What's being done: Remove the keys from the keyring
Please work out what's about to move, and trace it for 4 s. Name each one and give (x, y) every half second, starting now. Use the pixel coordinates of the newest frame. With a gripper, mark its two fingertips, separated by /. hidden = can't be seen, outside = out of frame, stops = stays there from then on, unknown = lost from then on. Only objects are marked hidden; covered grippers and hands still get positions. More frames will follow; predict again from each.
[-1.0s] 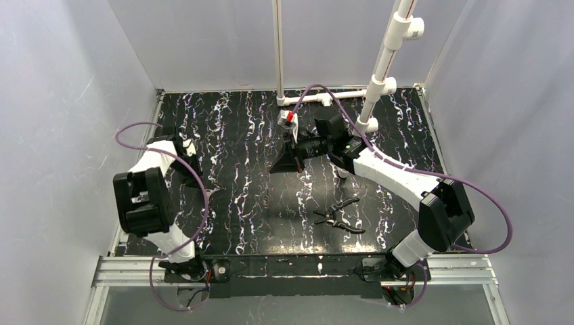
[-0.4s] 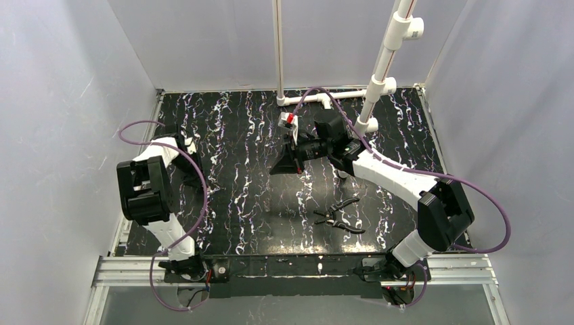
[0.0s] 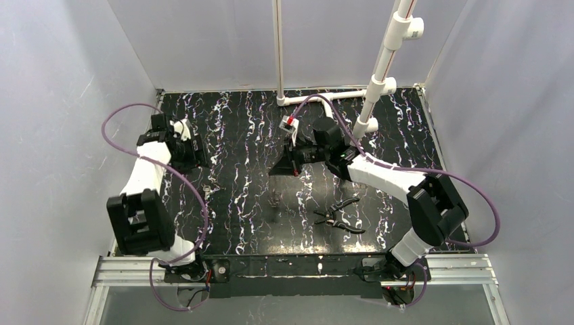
large flat metal keyring: (272, 188) (267, 183) (265, 187) (264, 187) (258, 195) (253, 198) (254, 196) (252, 194) (248, 194)
left gripper: (207, 168)/(210, 162) (244, 181)/(247, 177) (255, 185)/(258, 182) (254, 185)/(257, 182) (249, 189)/(252, 187) (243, 189)/(246, 187) (242, 186)/(245, 185) (239, 186)/(243, 184) (231, 179)/(241, 178)
right gripper: (268, 173)/(270, 175) (266, 167)/(267, 169) (261, 171)/(263, 173) (257, 176)/(259, 177) (258, 182)/(263, 183) (271, 173)/(269, 190) (275, 174)/(272, 194) (281, 181)/(279, 202) (296, 186)/(294, 207)

